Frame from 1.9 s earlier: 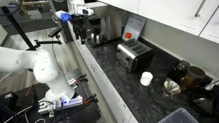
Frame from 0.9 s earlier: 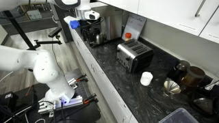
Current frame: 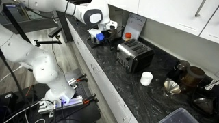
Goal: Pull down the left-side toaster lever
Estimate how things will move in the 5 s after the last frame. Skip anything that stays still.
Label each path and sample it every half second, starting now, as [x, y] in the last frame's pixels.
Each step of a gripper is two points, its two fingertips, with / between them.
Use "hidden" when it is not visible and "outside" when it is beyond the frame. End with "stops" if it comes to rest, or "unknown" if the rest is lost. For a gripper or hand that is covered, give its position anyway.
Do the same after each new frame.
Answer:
gripper: [112, 50]/[106, 46] [117, 50]/[112, 46] [120, 51]/[114, 47] [121, 51]/[116, 47] [120, 51]/[118, 49] [119, 50]/[119, 50] [119, 50]/[119, 50] [118, 51]/[118, 51] [118, 53]/[118, 53] [118, 54]/[117, 54] [117, 54]/[117, 54]

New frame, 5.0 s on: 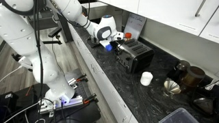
gripper: [117, 54]/[117, 54] [117, 56]/[117, 56] [117, 56]/[117, 56] [117, 56]/[117, 56] [117, 56]/[117, 56] [117, 55]/[117, 55] [117, 53]/[117, 53] [118, 49]/[118, 49] [116, 45]/[116, 45] [111, 39]/[108, 38] [104, 33]/[98, 31]

